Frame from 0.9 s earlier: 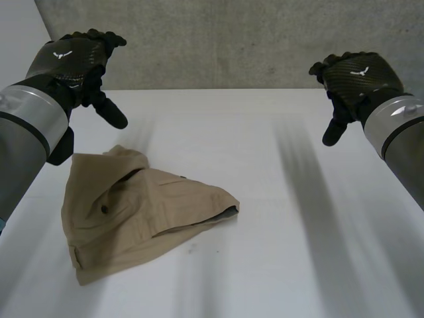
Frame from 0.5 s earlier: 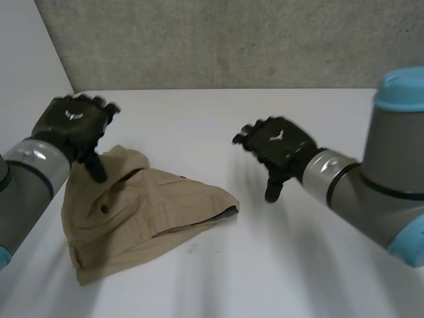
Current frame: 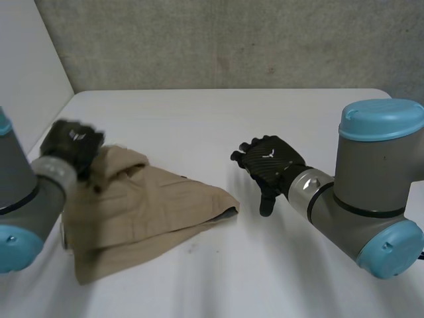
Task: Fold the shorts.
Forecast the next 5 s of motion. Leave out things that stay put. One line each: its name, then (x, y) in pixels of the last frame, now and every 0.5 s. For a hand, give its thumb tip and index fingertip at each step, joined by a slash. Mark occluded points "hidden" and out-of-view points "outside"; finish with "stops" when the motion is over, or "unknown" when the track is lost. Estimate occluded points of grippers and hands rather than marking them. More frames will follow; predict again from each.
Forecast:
khaki shorts: (132, 211) (166, 195) (184, 180) (203, 164) (220, 152) (232, 159) (245, 166) (246, 164) (240, 152) (215, 111) (242, 202)
left robot hand: (97, 189)/(103, 139) (226, 119)/(244, 50) (179, 156)/(195, 89) (132, 194)/(145, 128) (99, 224)/(111, 160) (123, 220)/(137, 163) (146, 217)/(164, 166) (153, 198)/(166, 161) (147, 171)/(159, 146) (63, 41)/(66, 28) (128, 144)/(137, 131)
right robot hand: (265, 212)/(233, 157) (300, 189)/(280, 131) (300, 147)/(284, 100) (300, 105)/(288, 68) (300, 85)/(290, 55) (299, 151)/(285, 116) (297, 218)/(279, 177) (294, 200)/(281, 172) (306, 164)/(293, 142) (354, 58)/(343, 34) (319, 138)/(306, 123)

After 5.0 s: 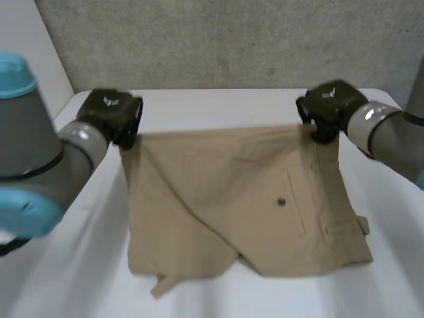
khaki shorts: (242, 202) (232, 188) (222, 174) (223, 171) (230, 175) (237, 179) (238, 183) (242, 184) (284, 188) (261, 184) (244, 193)
left robot hand: (128, 144)/(137, 131) (112, 165)/(122, 150) (96, 187)/(107, 170) (109, 183)/(121, 162) (142, 161)/(156, 137) (174, 140)/(190, 112) (170, 128)/(189, 72) (157, 179)/(173, 114) (142, 184)/(155, 114) (137, 186)/(150, 114) (166, 182)/(181, 113)
right robot hand: (319, 138)/(306, 123) (320, 160)/(305, 144) (321, 182)/(304, 165) (320, 185)/(303, 164) (318, 176)/(302, 148) (316, 167)/(301, 132) (320, 184)/(305, 132) (320, 222)/(308, 190) (384, 205)/(368, 184) (270, 177)/(241, 147) (251, 195)/(220, 140)

